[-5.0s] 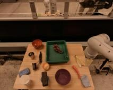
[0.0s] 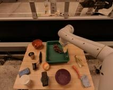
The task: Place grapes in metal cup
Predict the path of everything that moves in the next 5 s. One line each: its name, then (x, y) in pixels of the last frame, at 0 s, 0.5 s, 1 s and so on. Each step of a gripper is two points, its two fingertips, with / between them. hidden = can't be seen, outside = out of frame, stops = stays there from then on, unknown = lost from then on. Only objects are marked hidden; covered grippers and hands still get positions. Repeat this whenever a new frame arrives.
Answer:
robot gripper: (65, 53)/(62, 47) (64, 53)/(61, 47) (64, 53)/(61, 46) (64, 53)/(61, 46) (64, 53)/(60, 45) (63, 53)/(60, 45) (63, 53)/(60, 45) (63, 53)/(59, 44) (62, 53)/(59, 44) (62, 53)/(58, 43) (62, 53)/(58, 43)

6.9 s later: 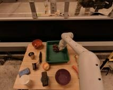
robot gripper: (60, 50)/(58, 47) (60, 48)/(59, 46) (60, 46)/(59, 45) (62, 46)/(58, 44) (63, 48)/(54, 44) (62, 49)/(52, 46) (61, 50)/(51, 47) (60, 50)/(52, 48) (58, 51)/(54, 50) (58, 50)/(54, 49) (57, 49)/(53, 48)

